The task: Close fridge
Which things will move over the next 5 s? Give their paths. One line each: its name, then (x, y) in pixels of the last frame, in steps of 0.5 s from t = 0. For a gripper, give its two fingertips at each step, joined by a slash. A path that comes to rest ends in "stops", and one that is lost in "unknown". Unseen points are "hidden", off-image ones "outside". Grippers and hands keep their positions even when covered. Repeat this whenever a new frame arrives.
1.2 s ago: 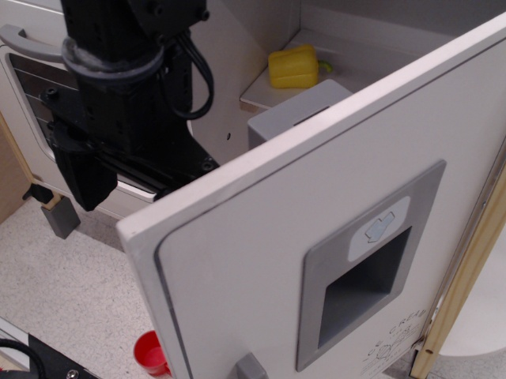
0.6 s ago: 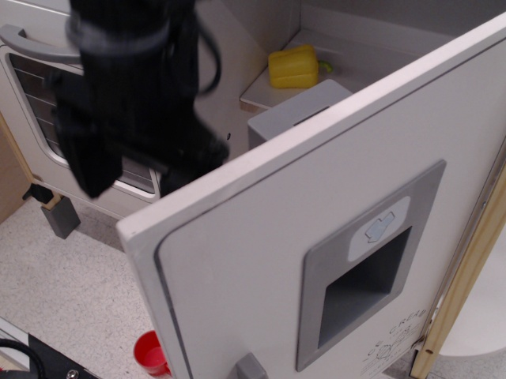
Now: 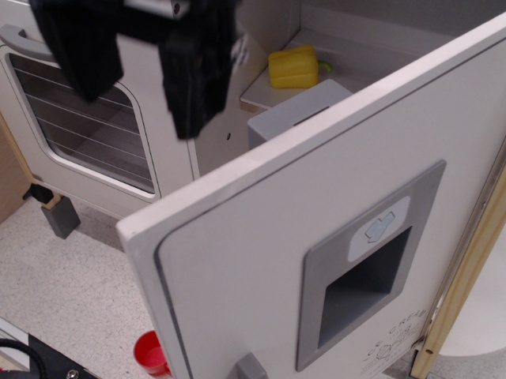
white toy fridge door: (335, 241) (335, 241) (335, 241) (328, 233) (294, 195) (291, 188) (289, 183) (289, 183) (293, 178) (302, 166) (311, 154)
black robot gripper: (89, 101)/(186, 139) (117, 97)/(226, 141) (173, 114)/(286, 163) (199, 118)/(306, 166) (183, 71)/(281, 109) (180, 72)/(285, 120) (179, 128)/(284, 182) (178, 241)/(273, 288) (176, 225)/(265, 258) (185, 186)/(270, 207) (195, 147)/(275, 157)

